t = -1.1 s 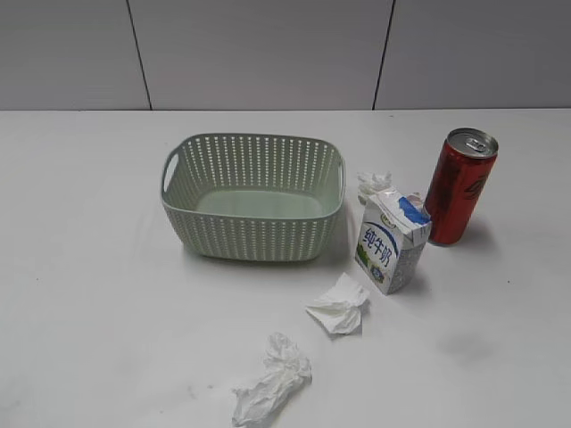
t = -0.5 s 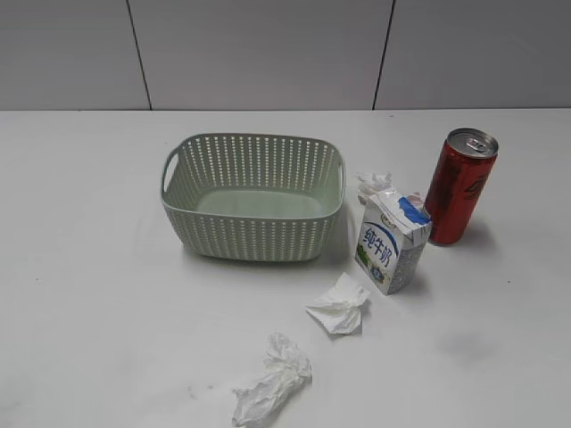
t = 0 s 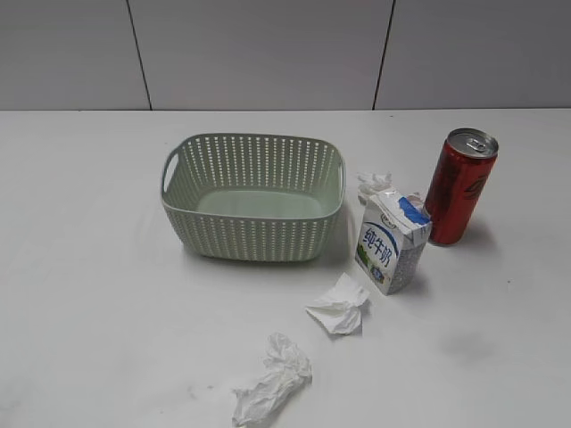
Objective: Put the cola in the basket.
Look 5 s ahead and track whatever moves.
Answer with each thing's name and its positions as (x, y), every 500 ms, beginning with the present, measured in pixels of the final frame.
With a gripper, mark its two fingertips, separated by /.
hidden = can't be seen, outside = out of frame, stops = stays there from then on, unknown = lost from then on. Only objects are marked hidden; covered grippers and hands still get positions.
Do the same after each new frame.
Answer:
red cola can: (460, 186) (460, 186) (460, 186) (460, 186) (460, 186) (457, 185) (439, 168) (387, 114) (335, 61) (260, 143) (242, 176)
robot's right gripper: outside outside outside (537, 172)/outside (448, 159)/(498, 151) (432, 175)/(478, 168) (431, 180)/(471, 175) (431, 121)/(473, 115) (302, 43)/(344, 28) (220, 159)/(254, 139) (220, 182)/(253, 162)

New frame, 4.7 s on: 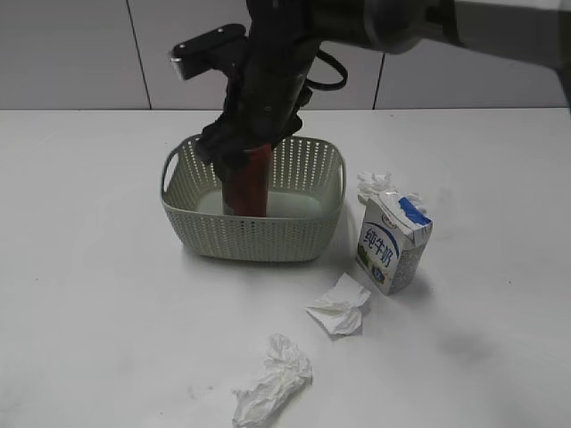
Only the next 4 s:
robot's right gripper: (224, 182)/(256, 162) (212, 176)/(253, 153) (190, 57)/(238, 39) (375, 53)/(424, 46) (488, 1)/(543, 1) outside outside outside outside

